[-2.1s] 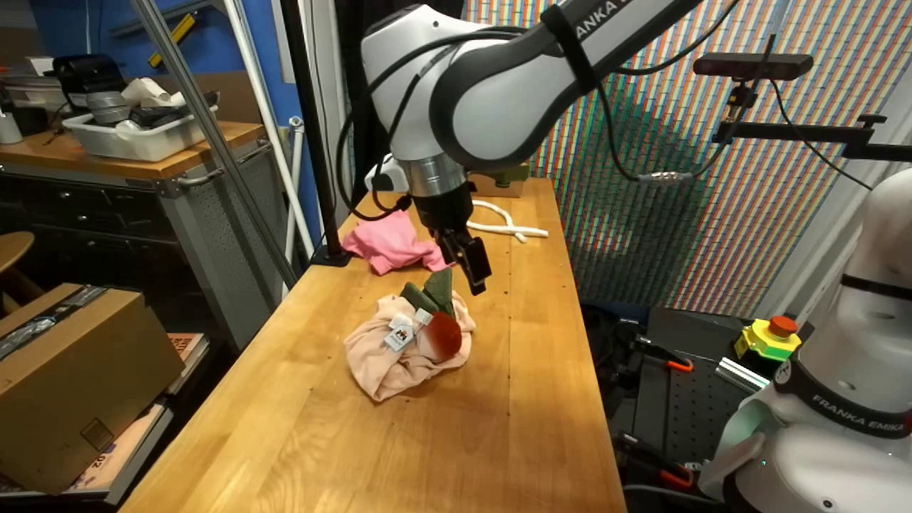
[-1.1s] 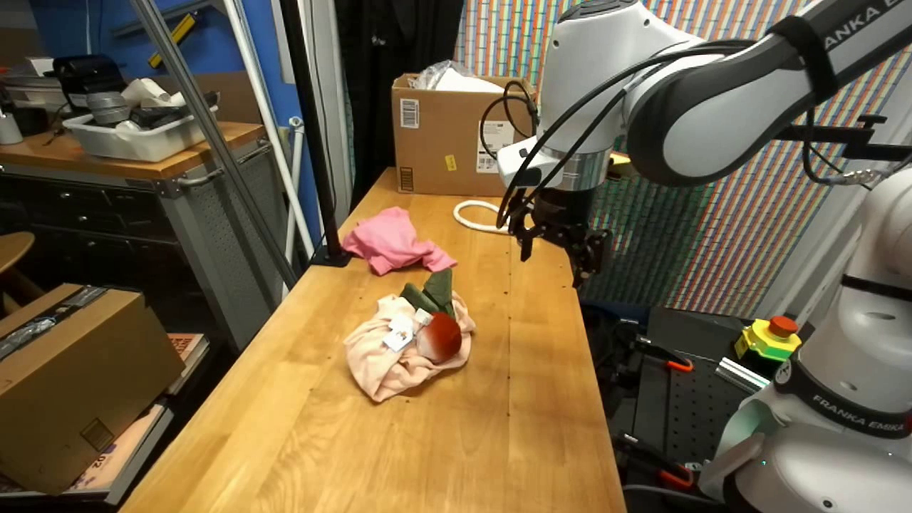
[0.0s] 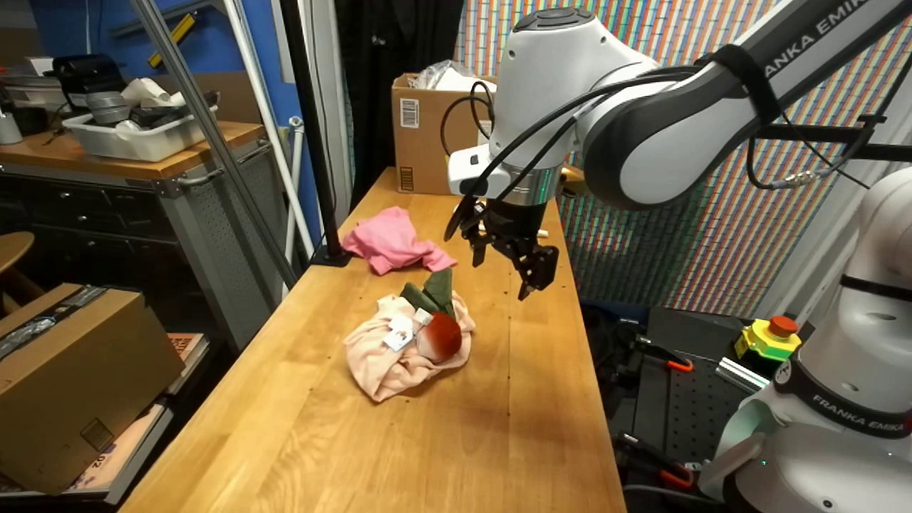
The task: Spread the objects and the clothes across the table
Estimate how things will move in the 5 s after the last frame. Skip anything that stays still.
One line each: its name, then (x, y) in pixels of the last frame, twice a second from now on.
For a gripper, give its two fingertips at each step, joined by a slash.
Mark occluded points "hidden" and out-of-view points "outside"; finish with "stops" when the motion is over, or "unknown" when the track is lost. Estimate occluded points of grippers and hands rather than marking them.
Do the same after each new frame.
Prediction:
gripper: (479, 264)/(521, 294) (456, 275)/(495, 308) (447, 291)/(480, 330) (435, 284)/(458, 328) (434, 288)/(451, 333) (438, 298)/(453, 343) (439, 303)/(450, 348) (440, 308)/(449, 353) (441, 315)/(448, 350) (443, 326)/(445, 337) (451, 326)/(452, 330)

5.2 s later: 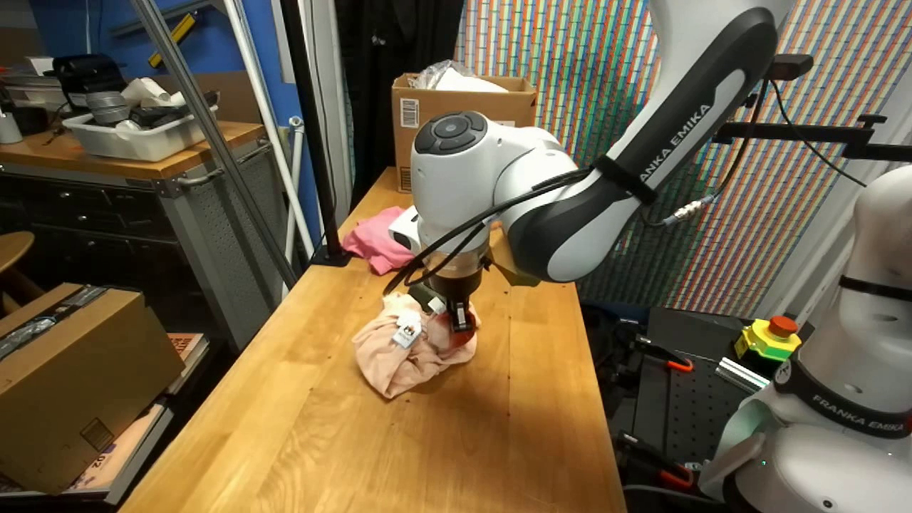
red plush radish with green leaves: (445, 313) (458, 297) (474, 288) (514, 330) (538, 387) (537, 425) (530, 443) stops
gripper: (455, 321)/(456, 325) (456, 295)/(457, 300) (483, 283)/(485, 288) (529, 317)/(532, 322) (557, 377)/(562, 382) (551, 419)/(556, 425) (547, 439)/(551, 446) (540, 424)/(559, 466) (549, 397)/(588, 468) (607, 295)/(668, 357) (657, 150)/(717, 207)

